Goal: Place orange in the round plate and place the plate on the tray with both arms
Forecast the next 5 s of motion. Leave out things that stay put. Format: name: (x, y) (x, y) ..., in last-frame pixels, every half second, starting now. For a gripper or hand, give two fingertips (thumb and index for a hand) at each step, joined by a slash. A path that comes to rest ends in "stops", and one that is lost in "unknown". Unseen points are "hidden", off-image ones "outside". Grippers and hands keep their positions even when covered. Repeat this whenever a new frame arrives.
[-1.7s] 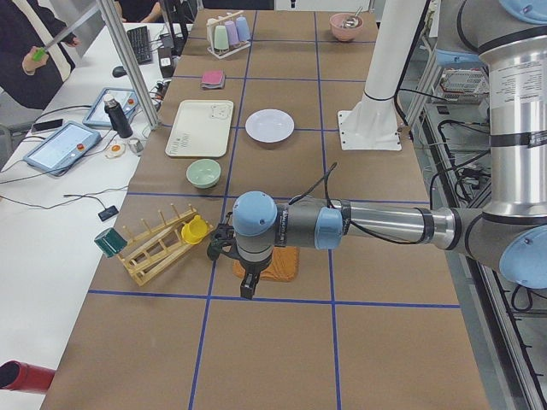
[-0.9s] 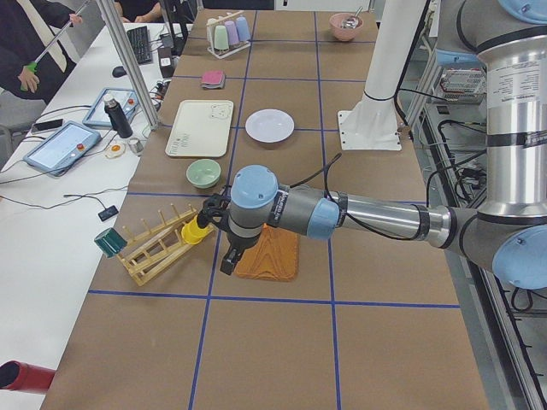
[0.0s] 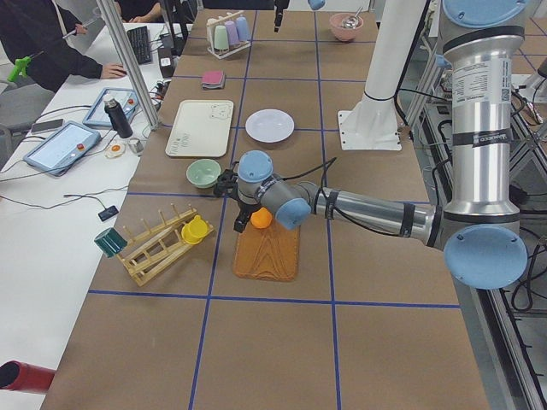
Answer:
orange: (262, 219) (262, 219) (262, 213) (262, 194) (260, 145) (262, 120) (265, 118) (267, 122) (269, 126) stops
left gripper: (238, 231)/(243, 222) (246, 230)/(250, 219) (251, 224)/(256, 212) (252, 204)/(256, 192) (252, 154)/(255, 144) (257, 128)/(260, 119) (253, 126)/(255, 117) (238, 133)/(241, 124) (224, 139)/(227, 131) (199, 208)/(204, 199) (203, 266)/(208, 257)
right gripper: (276, 32)/(278, 27) (276, 32)/(278, 28) (276, 33)/(277, 28) (274, 33)/(275, 29) (269, 38)/(271, 34) (266, 45)/(268, 40) (264, 49)/(267, 45) (261, 52)/(267, 50) (259, 54)/(268, 54) (269, 61)/(279, 64) (282, 73)/(293, 79)
human hand on the left: (80, 25)/(86, 31) (81, 26)/(87, 32) (82, 26)/(88, 32) (82, 26)/(88, 32) (82, 26)/(88, 32) outside outside outside (24, 50)/(27, 56) (12, 44)/(15, 50) (9, 37)/(12, 42)
human hand on the right: (119, 66)/(126, 73) (119, 66)/(126, 73) (119, 66)/(126, 73) (119, 66)/(126, 73) (119, 66)/(126, 73) (94, 36)/(101, 42) outside outside outside outside outside

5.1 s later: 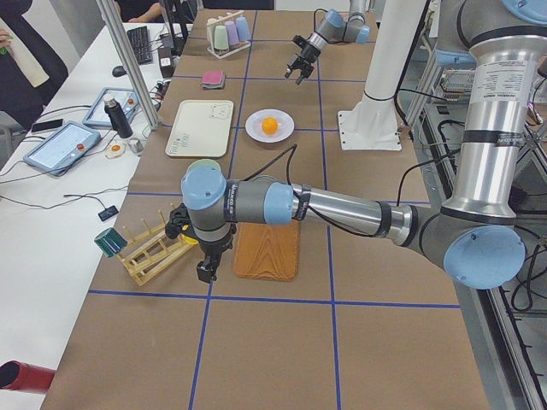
orange: (269, 126) (269, 126) (269, 126) (267, 125) (254, 119) (239, 114) (215, 117) (191, 119) (192, 121) (197, 123) (199, 124)
white round plate: (269, 126) (269, 126) (269, 126) (268, 124) (259, 116) (248, 110) (224, 115) (200, 120) stops
left gripper: (205, 282)/(210, 273) (209, 286)/(214, 278) (212, 291)/(217, 282) (215, 295)/(221, 286) (216, 296)/(221, 287) (217, 296)/(222, 287) (216, 291)/(221, 283) (215, 287)/(220, 278) (220, 289)/(224, 281) (226, 293)/(230, 284) (230, 296)/(234, 287)
right gripper: (286, 77)/(297, 84) (282, 90)/(292, 95) (279, 103)/(286, 107) (274, 112)/(280, 115) (267, 102)/(272, 104) (258, 94)/(263, 96) (236, 100)/(241, 102) (213, 107)/(219, 109) (218, 92)/(223, 93) (228, 74)/(231, 72) (234, 61)/(238, 57)
human hand on the left: (9, 35)/(11, 40) (6, 33)/(8, 38) (4, 31)/(6, 37) (3, 30)/(4, 35) (4, 31)/(5, 36) (5, 31)/(7, 36) (7, 28)/(12, 33) (10, 24)/(16, 30) (8, 26)/(13, 31) (5, 28)/(8, 33) (3, 29)/(6, 34)

